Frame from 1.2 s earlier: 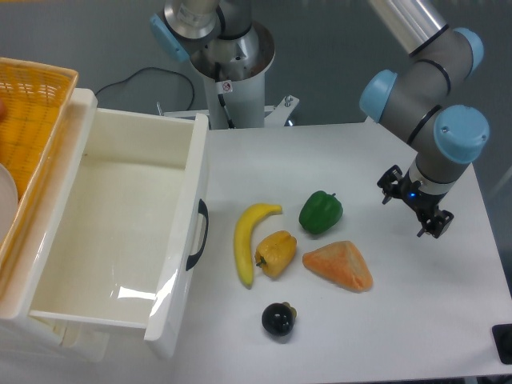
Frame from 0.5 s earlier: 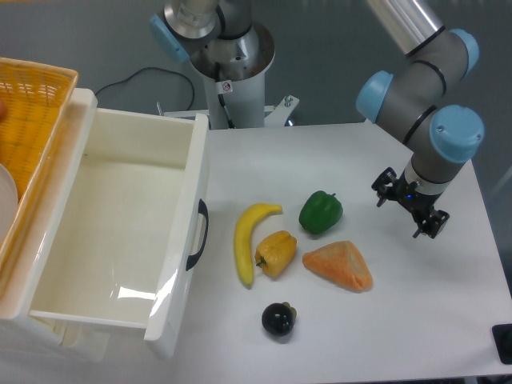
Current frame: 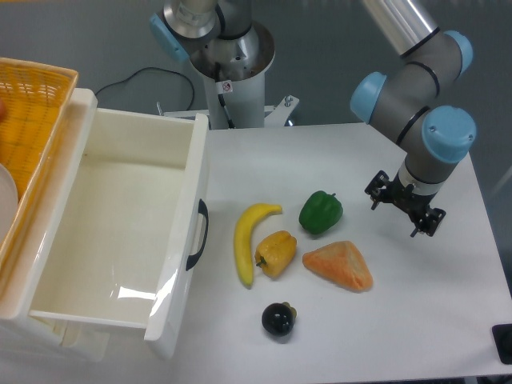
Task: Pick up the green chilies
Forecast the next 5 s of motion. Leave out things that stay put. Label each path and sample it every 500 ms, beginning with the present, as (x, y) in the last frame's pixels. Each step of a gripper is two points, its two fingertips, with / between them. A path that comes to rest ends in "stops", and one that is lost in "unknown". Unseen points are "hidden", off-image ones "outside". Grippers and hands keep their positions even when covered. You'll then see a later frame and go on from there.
green bell pepper: (321, 213) (321, 213) (321, 213) (321, 213) (321, 213) (321, 213) (320, 213) (319, 213) (325, 215) (337, 216) (365, 212)
gripper: (411, 231)/(375, 207) (403, 232)/(366, 211) (394, 220)/(356, 200) (357, 217)/(321, 196) (338, 214)/(304, 192) (337, 216)/(302, 195) (331, 221)/(297, 201) (333, 225)/(300, 205) (333, 225)/(307, 210) (343, 223)/(322, 211) (382, 215)/(357, 204)

